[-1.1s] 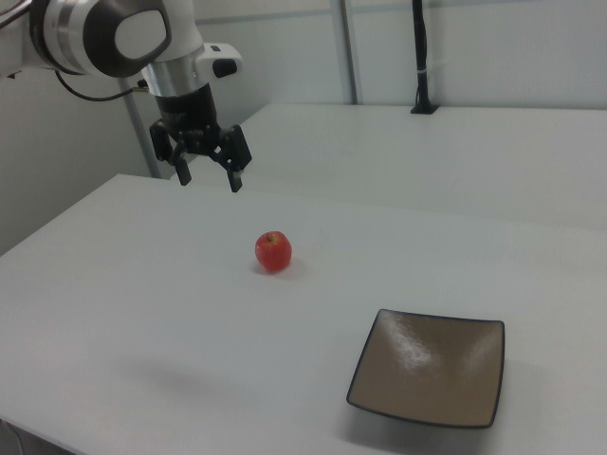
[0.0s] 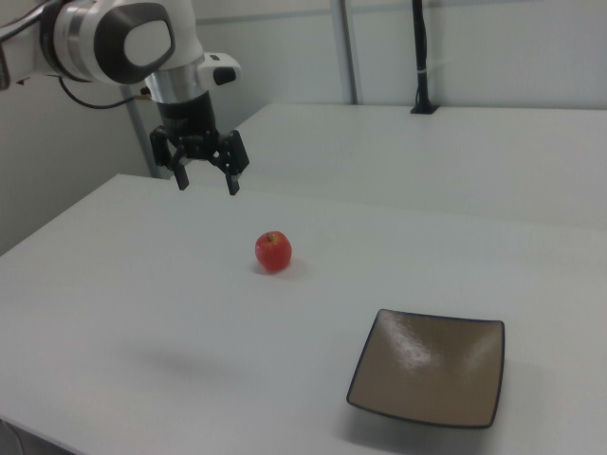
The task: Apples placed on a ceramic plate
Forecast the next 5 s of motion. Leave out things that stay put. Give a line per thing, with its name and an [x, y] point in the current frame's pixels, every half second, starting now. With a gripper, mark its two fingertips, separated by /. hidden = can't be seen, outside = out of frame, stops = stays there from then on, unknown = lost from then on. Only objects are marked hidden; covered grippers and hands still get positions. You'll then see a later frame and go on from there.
red apple: [273, 251] [273, 251] [273, 251] [273, 251] [273, 251] [273, 251] [273, 241] [272, 211] [270, 181] [250, 158] [285, 179]
gripper: [234, 192]/[188, 188] [252, 173]/[209, 169] [268, 192]/[228, 189] [281, 216]/[243, 213] [286, 235]/[250, 235] [294, 250]/[259, 251] [292, 253]/[264, 254] [294, 236]/[266, 237] [292, 185]/[262, 185] [274, 159]/[239, 157] [294, 174]/[254, 173]

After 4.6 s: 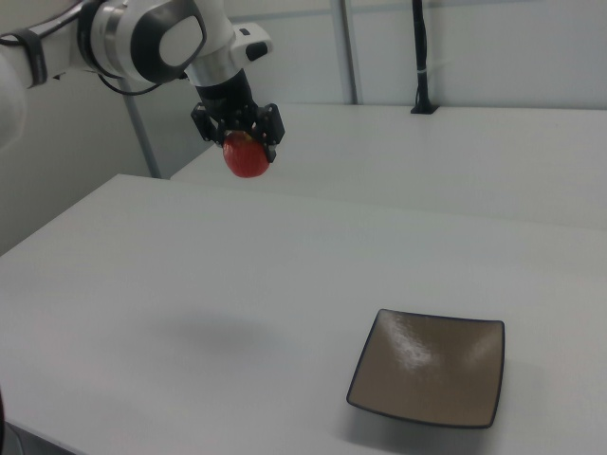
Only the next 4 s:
red apple: [246, 153] [297, 187] [357, 258] [420, 338] [431, 355] [432, 361] stops
gripper: [272, 160]/[236, 158] [316, 187]/[274, 187] [414, 274]/[367, 275] [455, 344]/[409, 345] [464, 353]/[408, 354] [417, 257]/[362, 251] [322, 194]/[279, 174] [256, 169]/[220, 152] [232, 174]/[192, 162]

